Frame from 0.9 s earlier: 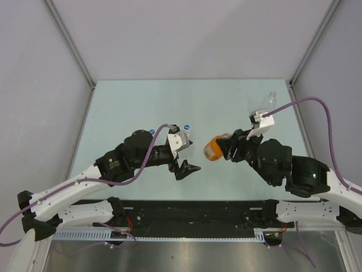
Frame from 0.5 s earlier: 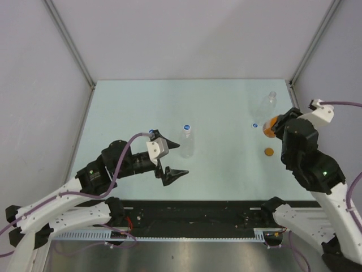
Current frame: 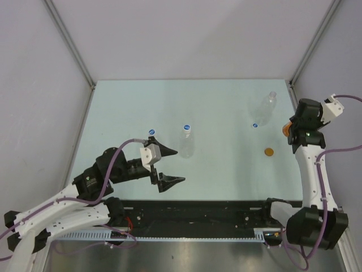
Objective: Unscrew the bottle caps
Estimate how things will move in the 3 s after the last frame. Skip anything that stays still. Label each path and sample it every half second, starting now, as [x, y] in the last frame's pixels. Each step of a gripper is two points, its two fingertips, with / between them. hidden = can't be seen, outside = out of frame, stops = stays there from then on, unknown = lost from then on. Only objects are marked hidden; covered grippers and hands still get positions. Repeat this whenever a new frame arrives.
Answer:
orange bottle: [291, 128] [285, 127] [284, 130] [283, 131] [282, 131] [282, 131] hidden
robot's left gripper: [178, 153]/[185, 177] [176, 152]/[184, 177] [178, 153]/[186, 176] [179, 153]/[187, 176] [179, 155]/[186, 178] [178, 156]/[185, 180] [173, 149]/[186, 167]
robot's right gripper: [302, 118]/[308, 125] [294, 115]/[300, 121] [292, 120]/[298, 126] [291, 120]/[296, 126] [289, 118]/[298, 127] [292, 114]/[303, 125] [249, 111]/[268, 122]

